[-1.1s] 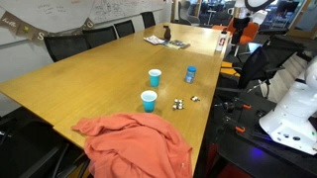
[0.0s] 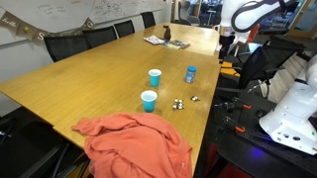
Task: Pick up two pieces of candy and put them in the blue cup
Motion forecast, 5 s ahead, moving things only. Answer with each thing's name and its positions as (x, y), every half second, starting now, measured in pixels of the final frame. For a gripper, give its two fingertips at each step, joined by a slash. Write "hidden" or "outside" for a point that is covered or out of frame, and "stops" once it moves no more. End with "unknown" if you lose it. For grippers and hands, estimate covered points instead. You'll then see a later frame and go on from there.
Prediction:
wrapped candy pieces: (195, 99) (195, 99) (195, 99) (195, 99) (195, 99) (195, 99) (195, 99) (195, 99) (195, 99) (194, 96) (193, 92)
gripper: (225, 56)/(221, 63) (217, 67)/(214, 75) (215, 68)/(212, 76) (206, 79)/(201, 84) (200, 86)/(194, 91) (202, 89)/(196, 93) (202, 92)/(196, 97) (200, 94)/(194, 99) (199, 94)/(193, 100) (197, 98)/(194, 101) (194, 92)/(193, 94)

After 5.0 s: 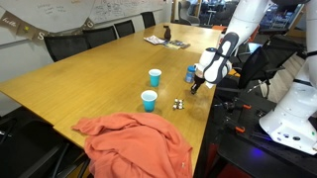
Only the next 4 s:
wrapped candy pieces: (193, 92) (189, 77) (185, 64) (177, 64) (166, 67) (158, 70) (155, 73) hidden hidden
gripper: (194, 92)/(193, 94) (188, 70)/(186, 71) (186, 64)/(184, 64) (179, 65)/(177, 65) (166, 68)/(164, 69) (159, 70)/(157, 70) (159, 69)/(153, 71) (162, 62)/(154, 64) (172, 60)/(163, 62)

